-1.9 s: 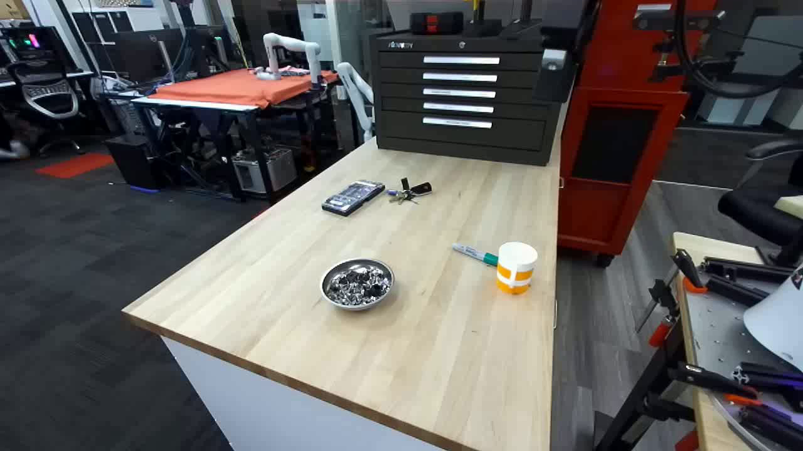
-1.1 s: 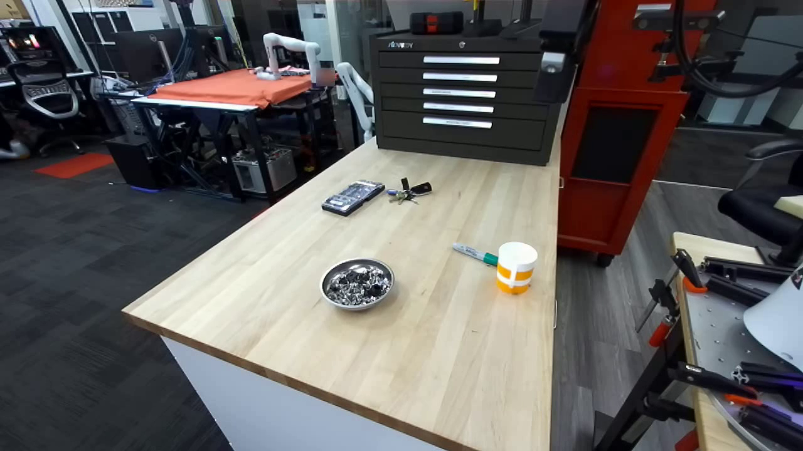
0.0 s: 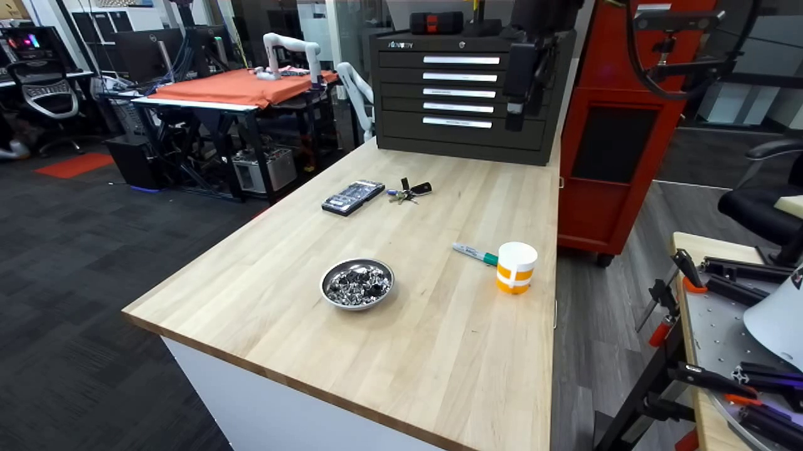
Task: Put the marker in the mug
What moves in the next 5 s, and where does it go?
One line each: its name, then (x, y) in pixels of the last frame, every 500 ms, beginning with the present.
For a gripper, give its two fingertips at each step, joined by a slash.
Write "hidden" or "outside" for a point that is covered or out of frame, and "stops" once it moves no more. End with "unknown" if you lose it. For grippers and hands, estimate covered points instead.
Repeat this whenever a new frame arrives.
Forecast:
black robot gripper: (513, 130)/(527, 111) (508, 149)/(525, 129) (514, 168)/(529, 147) (514, 169)/(529, 148) (504, 178)/(520, 157) (491, 189)/(508, 170) (481, 204)/(499, 185) (473, 222)/(491, 203) (468, 240)/(486, 220) (473, 249)/(491, 229) (481, 256)/(500, 236)

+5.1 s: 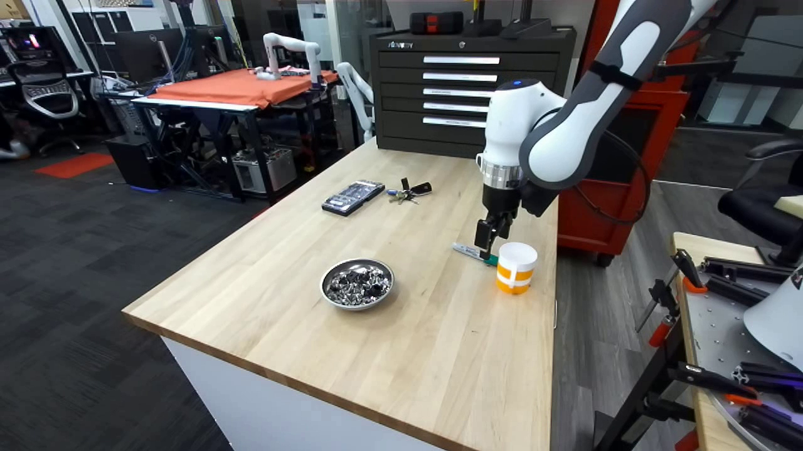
grey marker with green cap: (477, 254) (477, 254) (477, 254) (477, 254) (478, 253) (479, 231) (481, 203) (511, 202) (541, 200) (570, 201) (587, 207)
black robot gripper: (483, 258)/(502, 238) (486, 260)/(506, 240) (489, 267)/(507, 247) (487, 265)/(496, 252) (486, 262)/(491, 254) (485, 238)/(490, 231) (488, 210)/(492, 204) (522, 207)/(524, 201) (555, 204)/(555, 197) (586, 202)/(585, 195) (604, 206)/(601, 197)

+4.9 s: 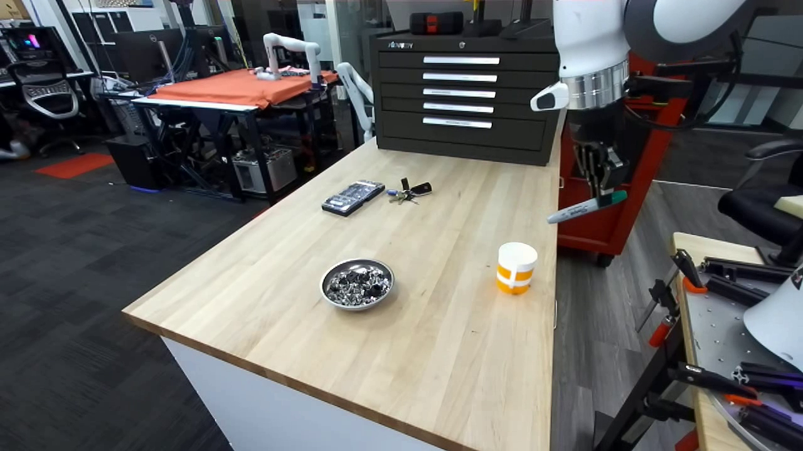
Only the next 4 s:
grey marker with green cap: (587, 207) (584, 211) (572, 213) (556, 218) (547, 226) (539, 234) (532, 241) (528, 251) (531, 253)
black robot gripper: (605, 205)/(601, 197) (601, 208)/(598, 199) (586, 207)/(583, 199) (570, 210)/(569, 202) (559, 217)/(558, 210) (548, 226)/(548, 219) (543, 232)/(541, 223) (545, 230)/(521, 222) (543, 223)/(507, 213)

